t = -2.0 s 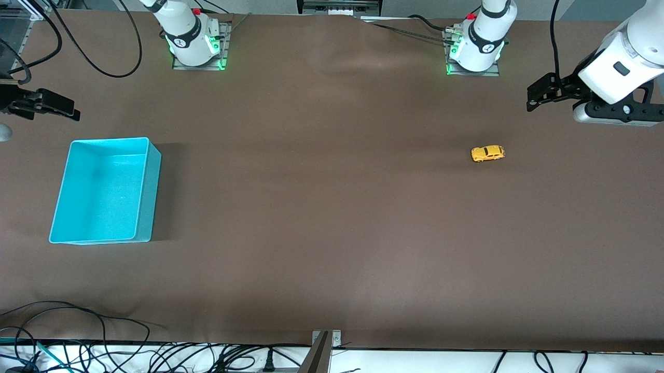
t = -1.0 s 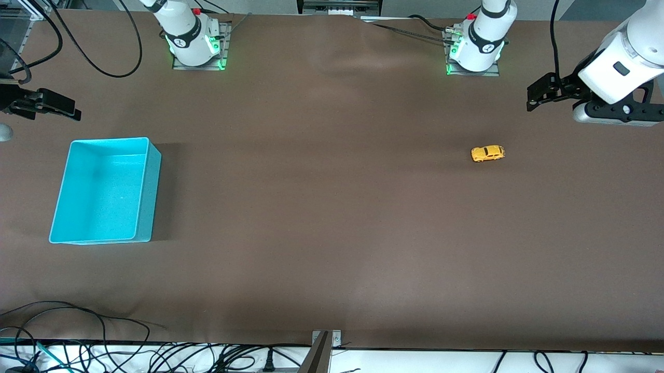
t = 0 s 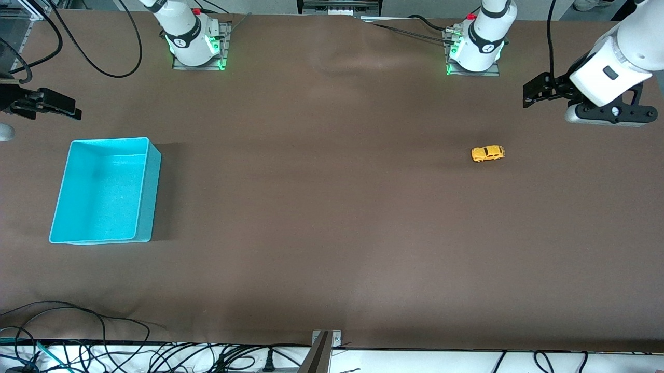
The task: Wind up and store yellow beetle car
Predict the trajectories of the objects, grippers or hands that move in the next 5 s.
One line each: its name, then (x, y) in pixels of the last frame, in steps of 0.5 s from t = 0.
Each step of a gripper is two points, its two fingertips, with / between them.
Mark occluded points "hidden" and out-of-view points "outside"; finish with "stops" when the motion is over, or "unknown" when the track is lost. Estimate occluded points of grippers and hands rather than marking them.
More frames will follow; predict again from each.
yellow beetle toy car: (488, 153) (488, 153) (488, 153) (488, 153) (488, 153) (488, 153) (488, 154) (488, 168) (488, 182) (486, 193) (484, 196)
robot's left gripper: (526, 103)/(567, 106) (520, 105)/(554, 121) (508, 122)/(526, 149) (497, 130)/(506, 156) (489, 137)/(496, 161) (490, 144)/(494, 164) (490, 149)/(493, 161) (494, 156)/(497, 169) (499, 174)/(501, 188) (488, 188)/(489, 202) (487, 190)/(488, 204)

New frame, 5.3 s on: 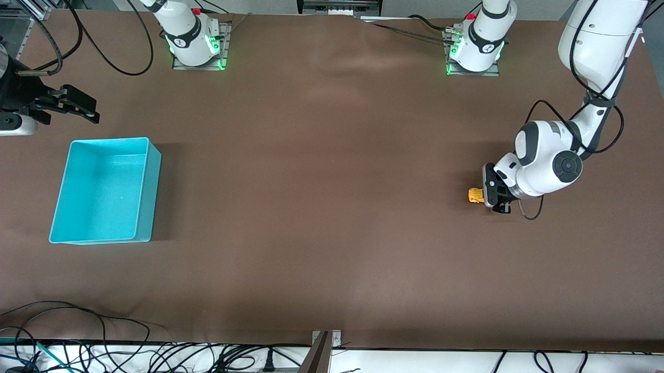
yellow beetle toy car: (485, 196) (498, 197) (516, 197) (538, 199) (551, 200) (557, 201) (557, 201) (493, 195) (356, 188) (203, 183) (183, 182)
robot's left gripper: (488, 190)/(489, 204) (499, 191)/(500, 205) (519, 192)/(520, 206) (544, 194)/(545, 208) (558, 196)/(559, 209) (568, 197)/(569, 210) (568, 195)/(570, 213) (579, 194)/(581, 221) (587, 193)/(591, 223) (600, 188)/(609, 220) (607, 181)/(623, 214)

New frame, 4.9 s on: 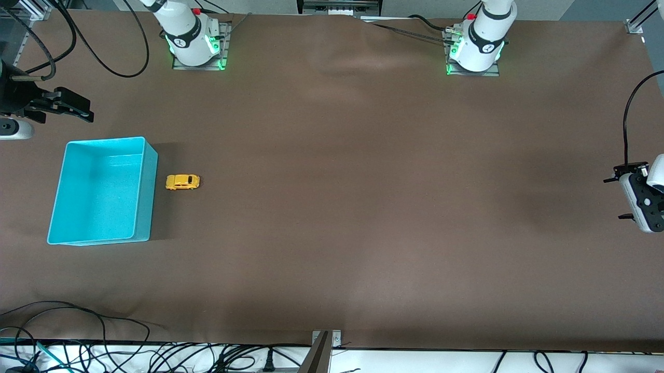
robot's left gripper: (608, 182)/(622, 215) (601, 171)/(623, 204) (575, 153)/(608, 181) (546, 121)/(591, 136) (563, 104)/(608, 114) (564, 104)/(608, 114) (563, 104)/(608, 112) (566, 107)/(610, 115) (572, 106)/(619, 114) (564, 110)/(610, 118) (567, 99)/(612, 107)
robot's right gripper: (46, 119)/(90, 117) (53, 120)/(95, 118) (76, 139)/(113, 121) (100, 156)/(125, 128) (130, 165)/(150, 137) (155, 170)/(167, 142) (170, 173)/(179, 146) (175, 178)/(181, 152) (177, 181)/(183, 155) (175, 186)/(181, 159) (179, 188)/(185, 162)

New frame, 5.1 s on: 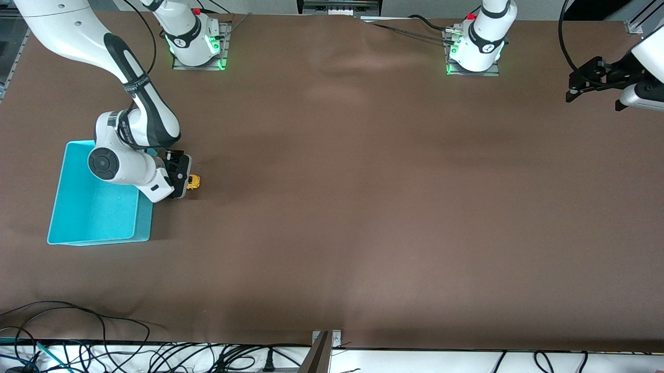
yellow beetle toy car: (184, 181) (186, 178) (181, 182) (159, 180) (142, 182) (132, 188) (121, 194) stops
robot's left gripper: (569, 98)/(615, 106) (605, 87)/(649, 95) (608, 83)/(653, 91) (596, 93)/(640, 102) (593, 98)/(638, 108) (593, 98)/(637, 108) (593, 98)/(637, 108) (593, 97)/(637, 107) (594, 97)/(639, 106) (603, 96)/(647, 104) (604, 95)/(648, 103)
robot's right gripper: (179, 188)/(185, 163) (183, 184)/(185, 170) (179, 188)/(182, 175) (154, 186)/(157, 172) (122, 187)/(124, 172) (112, 198)/(113, 184) (113, 204)/(114, 190) (114, 206)/(115, 188) (111, 212)/(110, 184) (89, 204)/(88, 175) (66, 182)/(73, 150)

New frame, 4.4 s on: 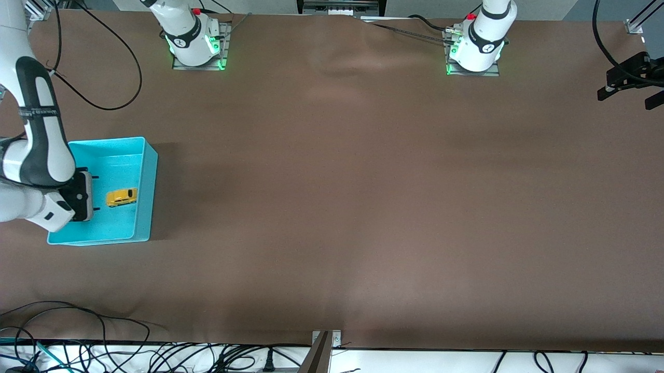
robot's right gripper: (97, 207)/(95, 178) (69, 187)/(74, 155) (56, 169)/(74, 138) (57, 156)/(88, 131) (66, 141)/(105, 129) (64, 121)/(107, 113) (37, 108)/(83, 104) (25, 97)/(72, 97) (34, 97)/(79, 97) (29, 96)/(73, 98) (29, 98)/(73, 99)

